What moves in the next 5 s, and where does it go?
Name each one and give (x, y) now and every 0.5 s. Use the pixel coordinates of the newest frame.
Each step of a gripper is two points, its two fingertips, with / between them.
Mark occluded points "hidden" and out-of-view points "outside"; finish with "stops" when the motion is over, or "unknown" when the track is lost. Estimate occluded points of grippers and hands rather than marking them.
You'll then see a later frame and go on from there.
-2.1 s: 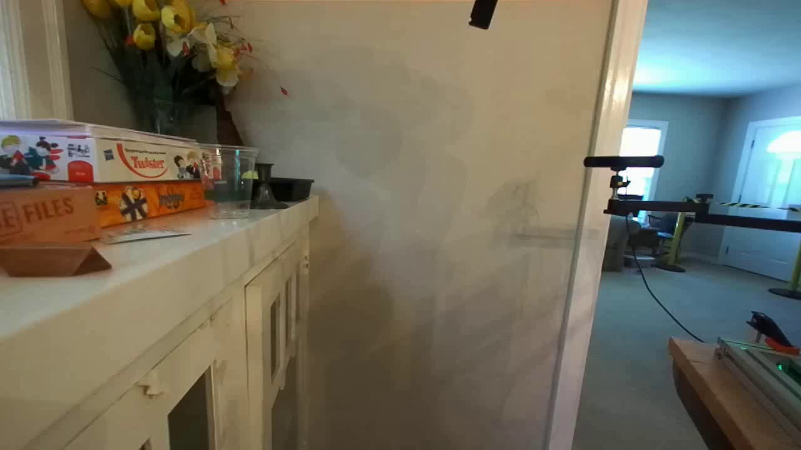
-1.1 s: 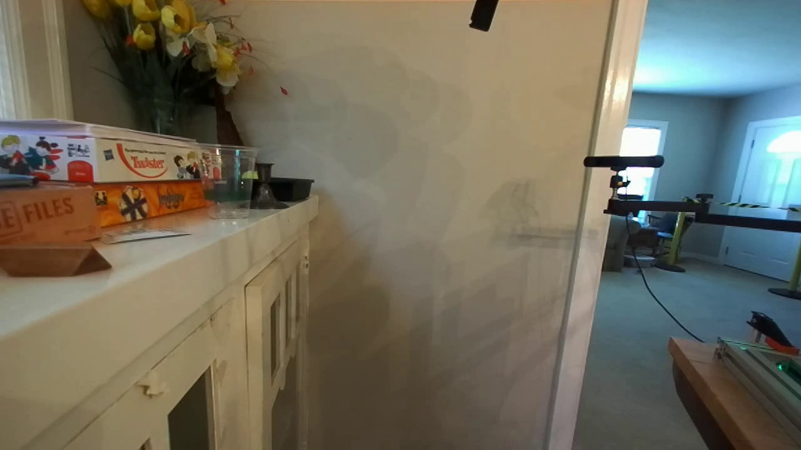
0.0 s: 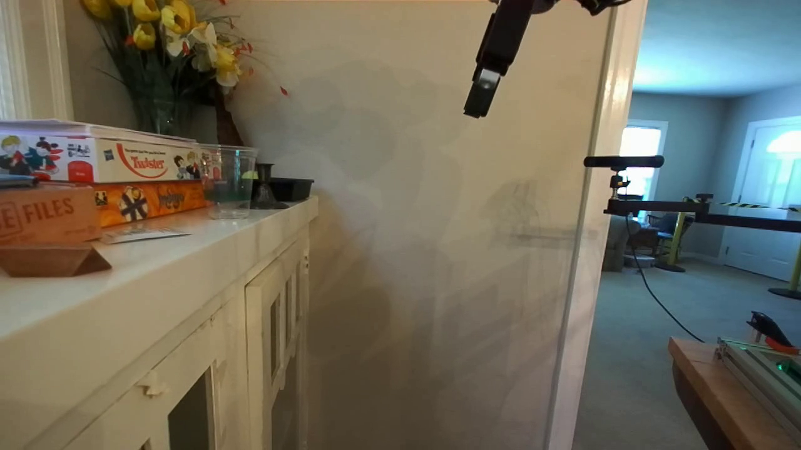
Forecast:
gripper: (469, 115)/(471, 114) (456, 170)/(454, 178) (453, 217)/(447, 230) (459, 259)/(452, 275) (457, 263)/(451, 279) (447, 273)/(440, 294) (435, 288)/(427, 311) (400, 325)/(390, 357) (378, 337)/(364, 371) (374, 338)/(358, 372) (373, 340)/(354, 372)

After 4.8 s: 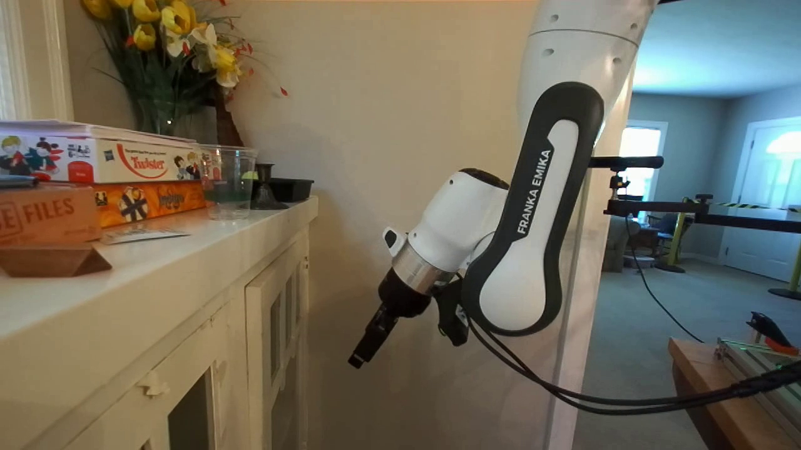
gripper: (372, 332)/(353, 363) (367, 352)/(348, 387) (346, 340)/(328, 378) (323, 339)/(302, 378) (322, 342)/(301, 382) (327, 341)/(305, 380) (316, 343)/(294, 383) (296, 334)/(271, 374) (292, 323)/(266, 360) (302, 320)/(274, 355) (321, 341)/(290, 375)

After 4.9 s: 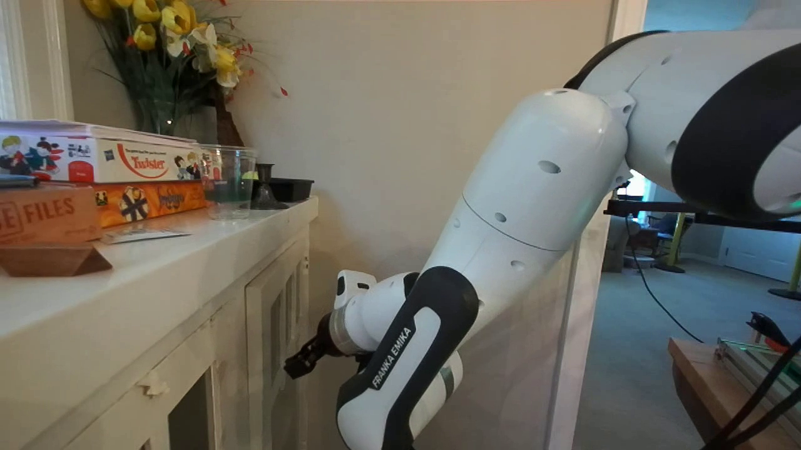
white glass-paned cabinet door: (278, 373) (278, 373) (278, 373) (278, 373) (278, 373) (278, 373) (278, 373) (278, 373) (282, 374) (310, 375) (332, 373)
gripper: (320, 331)/(289, 363) (304, 371)/(272, 412) (288, 362)/(257, 405) (287, 347)/(257, 388) (278, 356)/(248, 399) (282, 356)/(253, 399) (284, 347)/(255, 389) (284, 334)/(256, 377) (292, 334)/(263, 376) (340, 340)/(309, 377) (414, 369)/(379, 403)

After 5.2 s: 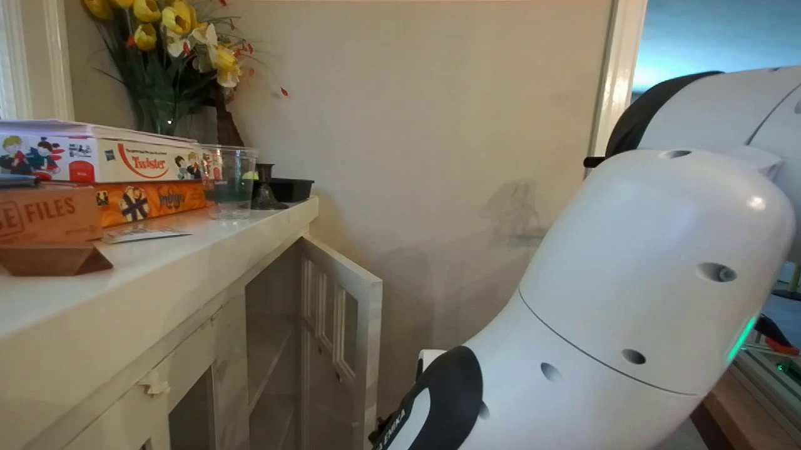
gripper: (418, 383)/(381, 418) (380, 357)/(345, 394) (361, 340)/(326, 375) (372, 347)/(335, 379) (398, 367)/(360, 396) (398, 369)/(360, 398) (407, 356)/(369, 382) (430, 343)/(390, 362) (430, 323)/(392, 343) (410, 326)/(372, 350) (382, 342)/(342, 377)

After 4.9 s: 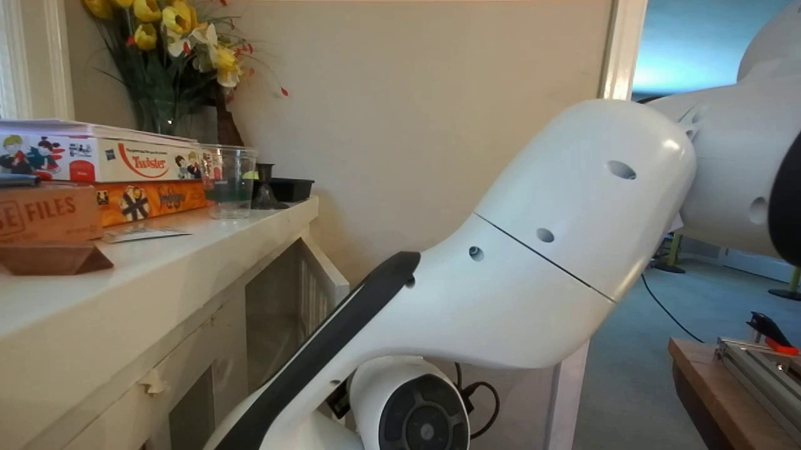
white glass-paned cabinet door: (324, 375) (324, 375) (324, 375) (347, 369) (359, 364) (365, 360) stops
gripper: (384, 346)/(344, 380) (365, 300)/(331, 336) (358, 284)/(326, 319) (390, 271)/(357, 300) (440, 294)/(403, 316) (467, 297)/(430, 315) (458, 330)/(419, 352) (423, 321)/(383, 351) (413, 305)/(377, 331) (422, 303)/(387, 326) (433, 298)/(398, 320)

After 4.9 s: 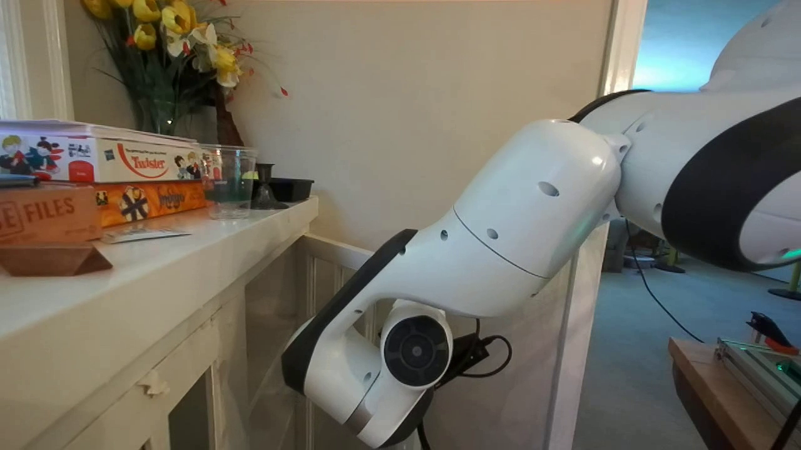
gripper: (431, 299)/(396, 321) (456, 298)/(421, 316) (497, 314)/(460, 327) (489, 339)/(450, 352) (431, 327)/(393, 350) (404, 300)/(382, 317) (393, 305)/(389, 308) (400, 315)/(400, 315) (414, 316)/(414, 316) (412, 311)/(412, 312) (437, 313)/(437, 313)

